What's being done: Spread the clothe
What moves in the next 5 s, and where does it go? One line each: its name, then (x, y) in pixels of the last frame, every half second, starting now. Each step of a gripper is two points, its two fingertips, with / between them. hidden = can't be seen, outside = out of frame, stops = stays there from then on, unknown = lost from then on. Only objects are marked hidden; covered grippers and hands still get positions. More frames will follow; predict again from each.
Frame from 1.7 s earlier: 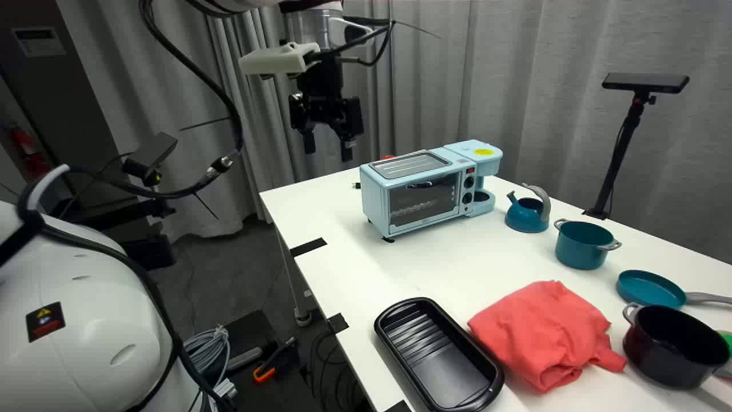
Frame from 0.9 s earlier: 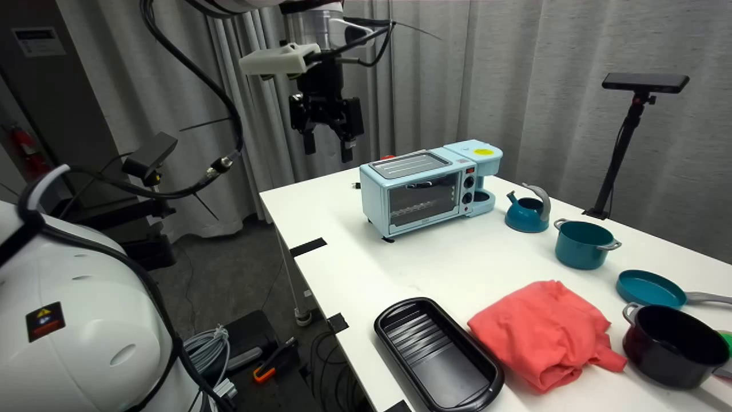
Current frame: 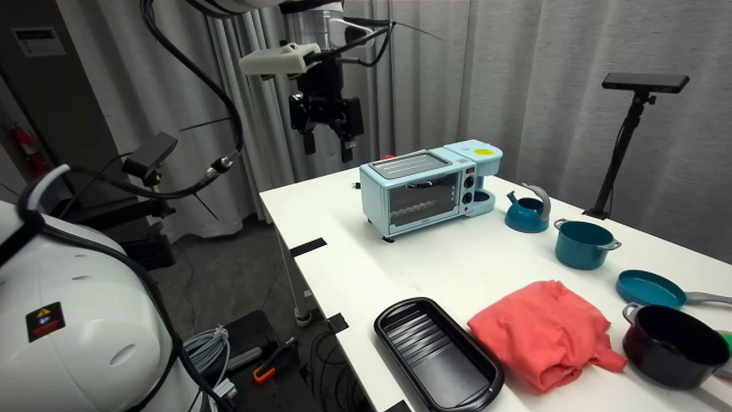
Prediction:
gripper: (348, 160)/(314, 153) (365, 163)/(331, 155) (436, 183)/(395, 167) (503, 229)/(459, 206) (530, 261)/(486, 233) (532, 260)/(488, 233) (563, 304)/(517, 265) (590, 366)/(545, 315) (575, 365)/(536, 321) (560, 376)/(524, 331) (545, 373)/(524, 344)

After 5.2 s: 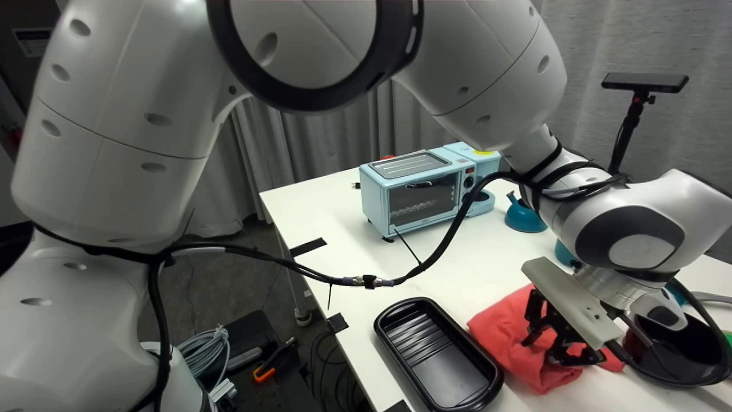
red T-shirt: (546, 335) (546, 333) (547, 320) (531, 309) stops
gripper: (540, 366)/(526, 348) (548, 330)/(546, 328) (531, 260)/(529, 259) (482, 240)/(480, 240) (483, 242)/(459, 241) (528, 251)/(485, 241) (568, 285)/(526, 259) (549, 307)/(521, 276) (540, 313)/(523, 289) (533, 303)/(530, 298) (513, 256)/(512, 255)

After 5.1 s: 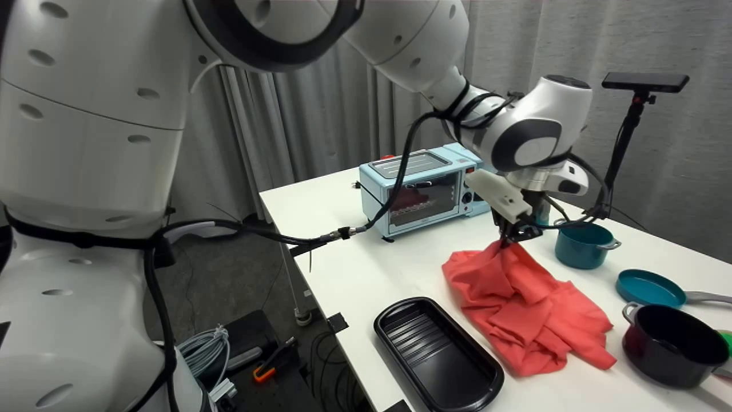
gripper: (506, 249)/(505, 248) (449, 228)/(448, 227) (433, 236)/(421, 229) (468, 236)/(437, 220) (518, 244)/(479, 225) (534, 283)/(495, 258) (535, 313)/(499, 283) (523, 332)/(490, 301) (516, 339)/(492, 314) (511, 331)/(504, 324) (516, 327)/(512, 323)

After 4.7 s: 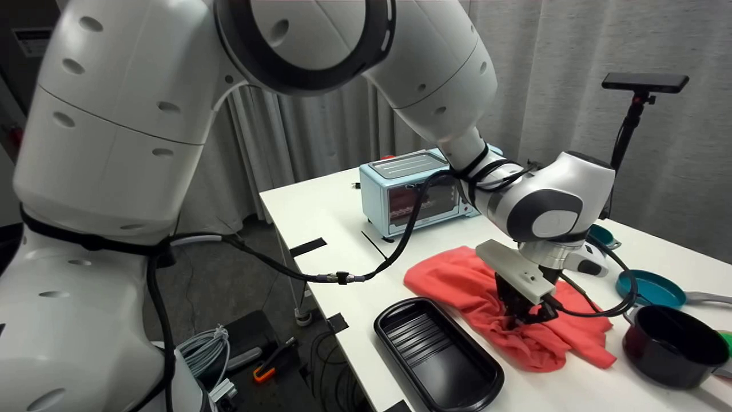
red T-shirt: (514, 306) (517, 314) (519, 320) (519, 320) (519, 320) (519, 320) (519, 320) (515, 333) (511, 347) (504, 353) (503, 353)
gripper: (511, 328)/(507, 324) (520, 327)/(515, 323) (521, 336)/(500, 320) (526, 344)/(485, 313) (537, 348)/(496, 318) (522, 352)/(499, 333) (514, 338)/(512, 336) (506, 331)/(503, 329) (437, 372)/(434, 370) outside/(409, 401) (491, 358)/(444, 325)

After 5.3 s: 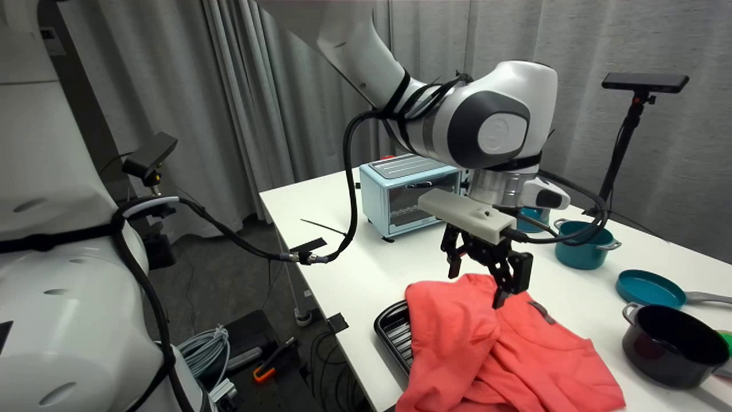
gripper: (496, 308)/(455, 281) (512, 280)/(475, 257) (511, 301)/(477, 278) (506, 304)/(473, 281) (505, 309)/(474, 286) (498, 308)/(479, 295) (493, 303)/(486, 298) (503, 308)/(478, 290) (499, 313)/(471, 291) (487, 307)/(476, 297) (483, 292)/(482, 291)

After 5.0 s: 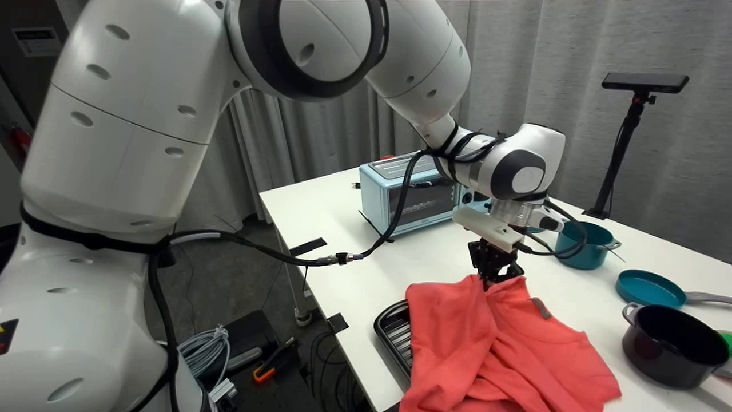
red T-shirt: (503, 350) (502, 349) (500, 348) (490, 347) (484, 347) (480, 347) stops
gripper: (483, 292)/(482, 291) (457, 283)/(456, 282) (404, 280)/(403, 279) (364, 268)/(363, 267) (347, 259)/(346, 258) (344, 257)/(341, 253) (377, 251)/(360, 230) (437, 242)/(405, 214) (477, 229)/(439, 201) (482, 226)/(444, 197) (482, 226)/(444, 197)

